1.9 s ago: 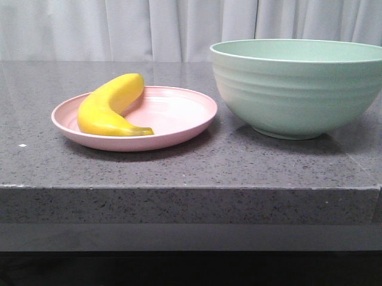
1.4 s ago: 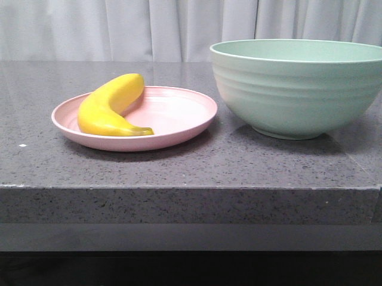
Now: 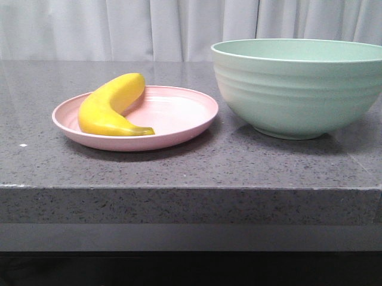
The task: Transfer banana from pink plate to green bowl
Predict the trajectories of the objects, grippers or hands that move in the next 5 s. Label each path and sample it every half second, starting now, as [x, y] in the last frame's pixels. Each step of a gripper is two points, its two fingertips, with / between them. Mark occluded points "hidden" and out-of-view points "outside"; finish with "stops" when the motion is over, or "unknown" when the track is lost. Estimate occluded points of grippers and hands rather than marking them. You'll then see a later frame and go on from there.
yellow banana: [110, 106] [110, 106] [110, 106] [111, 106] [113, 106] [120, 94] [128, 76] hidden hidden hidden hidden
robot's left gripper: outside outside outside/[42, 88] [94, 120]/[136, 121] [109, 143]/[144, 146] [123, 137]/[143, 139] [153, 55]/[173, 53] [218, 12]/[246, 6] [219, 13]/[247, 7] [221, 2]/outside [209, 5]/outside

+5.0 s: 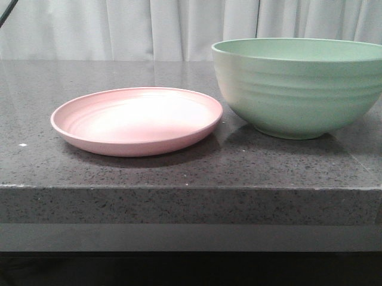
yellow banana: hidden [275, 31] [272, 51] [272, 63] stops
robot's left gripper: [209, 5]/outside [207, 5]/outside [208, 5]/outside [208, 5]/outside outside outside outside outside outside outside outside
robot's right gripper: outside outside [291, 13]/[310, 20] outside outside outside outside outside stops

